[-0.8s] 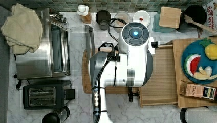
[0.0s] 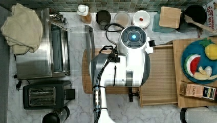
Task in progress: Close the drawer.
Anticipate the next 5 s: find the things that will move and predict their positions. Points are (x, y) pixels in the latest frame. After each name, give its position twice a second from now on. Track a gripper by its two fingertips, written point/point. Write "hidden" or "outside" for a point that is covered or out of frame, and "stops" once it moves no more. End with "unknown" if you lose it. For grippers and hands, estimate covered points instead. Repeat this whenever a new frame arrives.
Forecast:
wooden drawer with black handle: (156, 75) (156, 75) (156, 75) (156, 75) (156, 75) (156, 75) (160, 75) (173, 74) (187, 74) (190, 73) (190, 73)
gripper: (127, 59)/(124, 58) (122, 64)/(119, 63) (112, 64)/(109, 64) (113, 67)/(110, 67) (116, 71)/(113, 71) (123, 70)/(120, 70) (130, 71)/(127, 71) (142, 70)/(139, 70) (161, 69)/(159, 69) stops

